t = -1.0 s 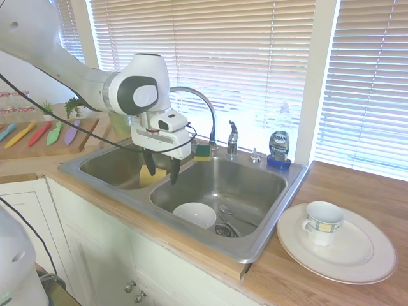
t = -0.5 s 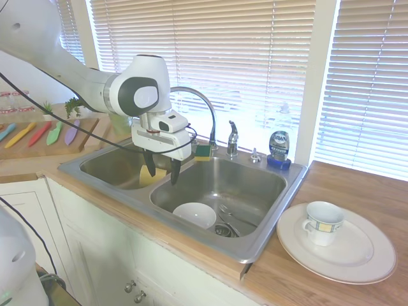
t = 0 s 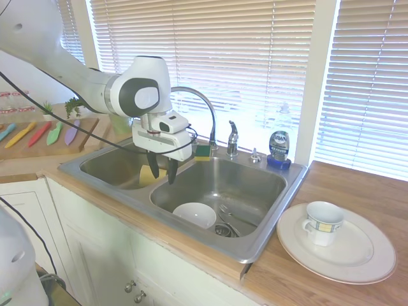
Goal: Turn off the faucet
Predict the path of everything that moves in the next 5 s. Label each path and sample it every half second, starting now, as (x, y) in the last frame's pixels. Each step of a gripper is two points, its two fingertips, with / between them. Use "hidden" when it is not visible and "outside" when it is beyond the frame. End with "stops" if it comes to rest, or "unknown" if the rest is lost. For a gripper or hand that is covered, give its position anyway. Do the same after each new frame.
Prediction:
gripper: (174, 181)/(157, 174) (171, 180)/(163, 177) (189, 161)/(189, 161) (214, 132)/(214, 132) (230, 112)/(230, 112) (232, 119)/(232, 119) (231, 124)/(231, 124) (229, 131)/(229, 131) (219, 146)/(219, 146) (189, 163)/(189, 163) (173, 168)/(173, 168)

